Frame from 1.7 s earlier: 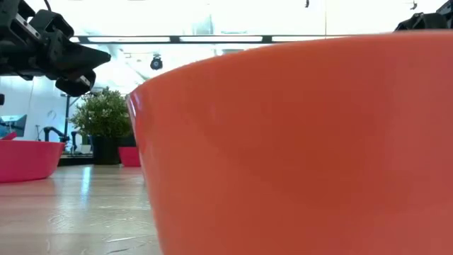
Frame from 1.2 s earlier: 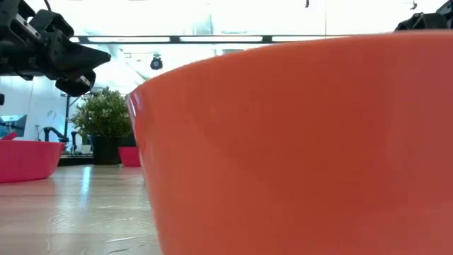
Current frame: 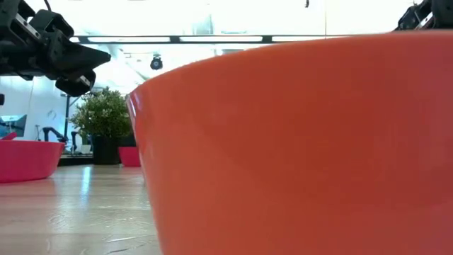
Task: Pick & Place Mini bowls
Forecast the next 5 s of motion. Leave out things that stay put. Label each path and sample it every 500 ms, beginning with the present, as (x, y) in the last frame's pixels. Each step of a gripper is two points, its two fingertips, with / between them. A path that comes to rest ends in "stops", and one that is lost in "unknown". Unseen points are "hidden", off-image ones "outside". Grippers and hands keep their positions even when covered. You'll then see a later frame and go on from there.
robot's left gripper: (105, 59)/(105, 59) (105, 60)/(105, 60) (107, 50)/(107, 50) (109, 28)/(109, 28) (122, 26)/(122, 26) (137, 18)/(137, 18) (142, 6)/(142, 6) stops
robot's right gripper: (349, 59)/(349, 59) (351, 42)/(351, 43) (353, 33)/(353, 33) (345, 34)/(345, 34) (341, 41)/(342, 41) (358, 69)/(358, 69) (364, 103)/(364, 103) (365, 121)/(365, 121) (364, 130)/(364, 130) stops

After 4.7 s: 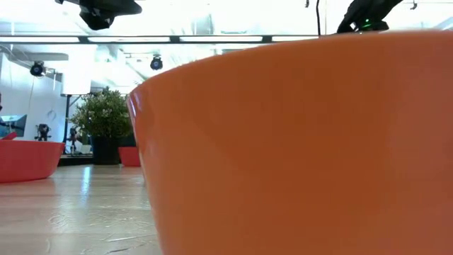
robot's right gripper: (362, 131)/(362, 131) (360, 130)/(363, 131) (357, 143)/(362, 143) (359, 156)/(363, 157) (358, 157)/(363, 157) (352, 154)/(358, 156) (355, 157)/(364, 157) (355, 164)/(363, 164) (365, 171)/(371, 171) (364, 162)/(364, 162) (351, 119)/(351, 119)

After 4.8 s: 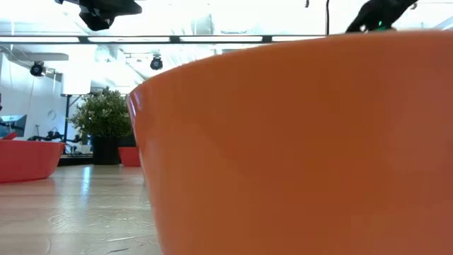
robot's right gripper: (358, 137)/(358, 137) (337, 93)/(337, 93) (311, 69)/(311, 69) (285, 75)/(285, 75) (276, 97)/(276, 97) (281, 108)/(281, 108) (284, 111)/(284, 111) (284, 111)/(284, 111) (284, 111)/(284, 111) (284, 110)/(284, 111) (281, 105)/(281, 107)

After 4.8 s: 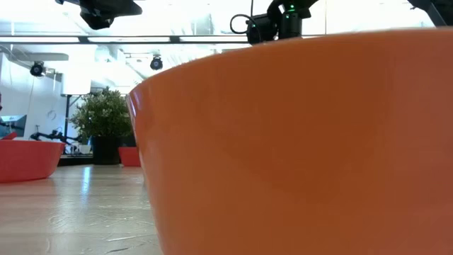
pink mini bowl: (11, 161) (11, 161) (11, 161) (11, 161) (11, 161) (11, 161) (11, 161) (10, 161) (9, 161) (59, 129) (100, 93)
robot's left gripper: (142, 8)/(142, 8) (142, 8)/(142, 8) (143, 11)/(143, 11) (123, 42)/(123, 42) (74, 82)/(74, 82) (70, 103)/(67, 97) (48, 129)/(42, 125) (39, 148)/(31, 147) (33, 162)/(25, 162) (49, 142)/(49, 142) (109, 71)/(109, 71)
robot's right gripper: (285, 110)/(284, 111) (279, 89)/(279, 90) (281, 50)/(282, 54) (285, 12)/(285, 17) (292, 8)/(291, 14) (294, 3)/(294, 10) stops

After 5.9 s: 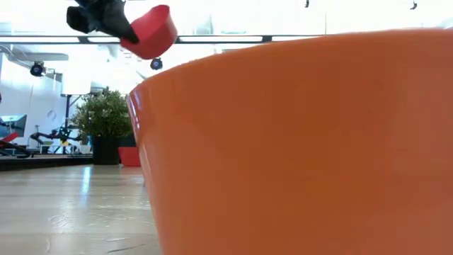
pink mini bowl: (151, 33) (164, 22) (173, 20) (180, 19) (184, 17) (188, 16) (192, 17) (195, 20) (199, 25) (213, 39) (233, 57)
robot's left gripper: (137, 41)/(137, 41) (146, 30)/(146, 30) (158, 23)/(158, 23) (163, 21)/(163, 21) (165, 20)/(165, 20) (171, 17)/(171, 17) (172, 18)/(172, 18) (171, 18)/(176, 16) (172, 19)/(180, 16) (174, 21)/(182, 19) (172, 22)/(179, 19)
robot's right gripper: outside outside (220, 3)/(222, 6) (202, 11)/(206, 14) (201, 19)/(207, 21) (206, 24)/(211, 25) (210, 26)/(211, 26) (210, 26)/(210, 26) (213, 32)/(213, 32) (225, 48)/(225, 48) (237, 73)/(237, 73)

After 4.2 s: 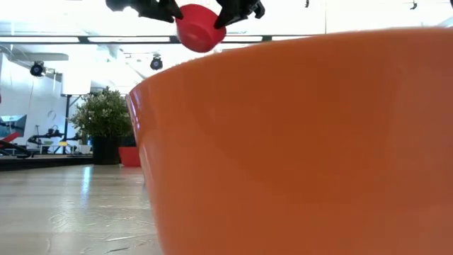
pink mini bowl: (200, 28) (221, 46) (239, 61) hidden (253, 51) hidden hidden hidden hidden hidden hidden
robot's right gripper: (216, 38)/(216, 38) (227, 57)/(227, 57) (243, 80)/(244, 80) (251, 89)/(251, 89) (260, 68)/(260, 68) (246, 93)/(246, 93) (247, 101)/(247, 101) (246, 102)/(246, 102) (246, 108)/(246, 108) stops

